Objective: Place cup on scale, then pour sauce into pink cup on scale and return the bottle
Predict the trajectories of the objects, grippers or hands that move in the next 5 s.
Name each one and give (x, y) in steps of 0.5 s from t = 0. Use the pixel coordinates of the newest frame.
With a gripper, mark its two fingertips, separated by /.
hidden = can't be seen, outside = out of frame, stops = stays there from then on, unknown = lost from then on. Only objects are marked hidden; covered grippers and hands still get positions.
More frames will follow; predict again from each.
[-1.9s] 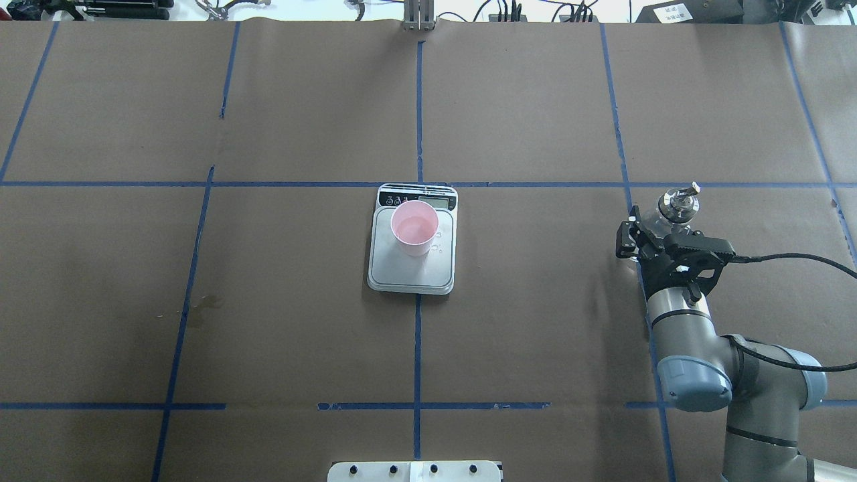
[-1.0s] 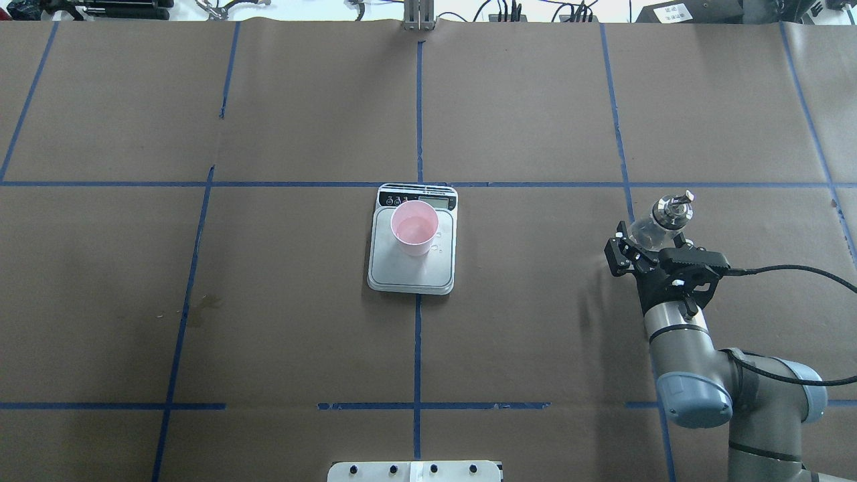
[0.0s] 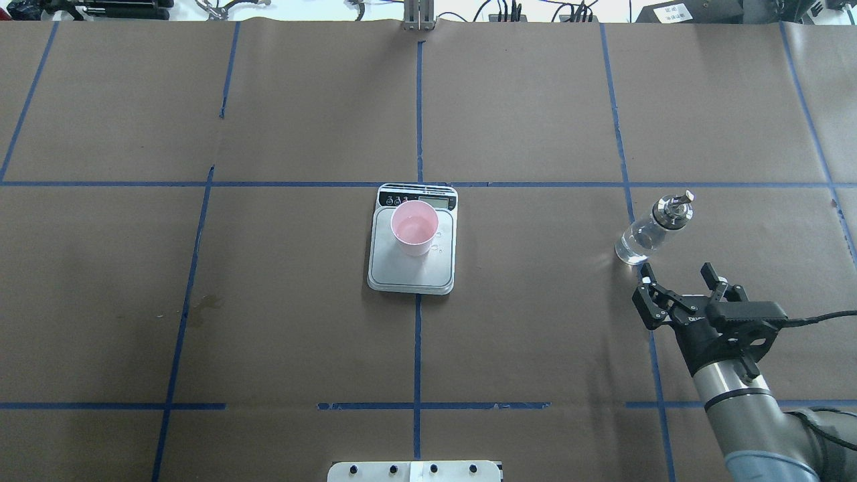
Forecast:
robot's right gripper: (648, 265)/(704, 265) (686, 250)/(748, 249) (702, 225)/(769, 223) (750, 178)/(823, 176) (827, 158)/outside outside outside outside outside outside outside

